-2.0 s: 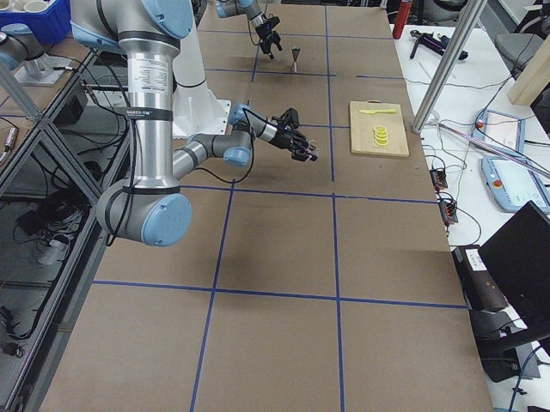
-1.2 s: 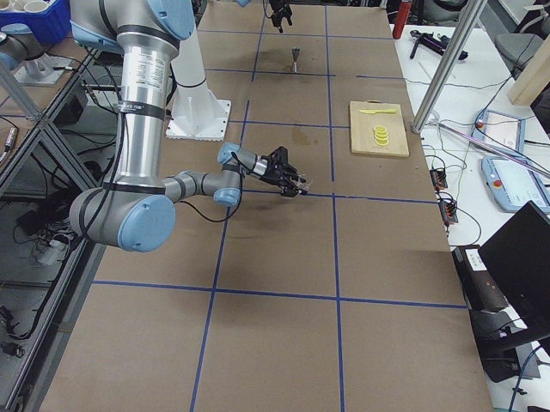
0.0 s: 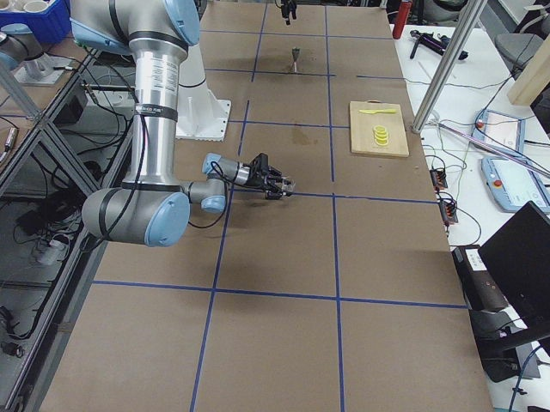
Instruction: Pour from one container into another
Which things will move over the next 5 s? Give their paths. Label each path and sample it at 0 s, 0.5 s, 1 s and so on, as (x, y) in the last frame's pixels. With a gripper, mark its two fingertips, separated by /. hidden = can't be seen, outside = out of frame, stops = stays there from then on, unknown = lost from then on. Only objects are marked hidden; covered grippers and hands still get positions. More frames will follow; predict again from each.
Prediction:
robot's left gripper: (292, 21)/(286, 27) (292, 21)/(286, 26) (292, 21)/(287, 26) (292, 21)/(287, 26) (293, 20)/(287, 26) (293, 20)/(287, 25) (293, 20)/(287, 25) (293, 20)/(287, 26) (291, 20)/(286, 26) (293, 16)/(287, 23) (294, 6)/(288, 11)
robot's right gripper: (291, 185)/(291, 194) (291, 186)/(292, 196) (291, 189)/(291, 198) (291, 191)/(291, 201) (289, 188)/(290, 203) (287, 189)/(287, 206) (278, 189)/(279, 209) (267, 195)/(269, 215) (270, 214)/(272, 236) (279, 247)/(284, 273) (286, 261)/(292, 291)

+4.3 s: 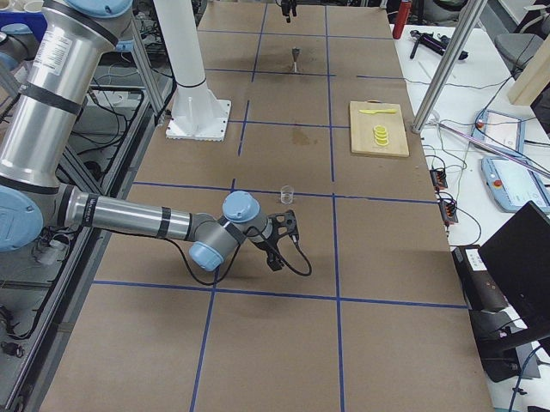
robot's left gripper: (292, 19)/(286, 25) (295, 8)/(290, 14) (291, 4)/(286, 9) outside/(286, 3) outside outside outside outside stops
robot's right gripper: (276, 236)/(279, 260) (286, 260)/(293, 288) (283, 261)/(288, 291) (284, 261)/(289, 292) (287, 261)/(293, 290) (293, 239)/(299, 267) (296, 235)/(302, 263) (295, 235)/(300, 263) (293, 230)/(297, 258) stops

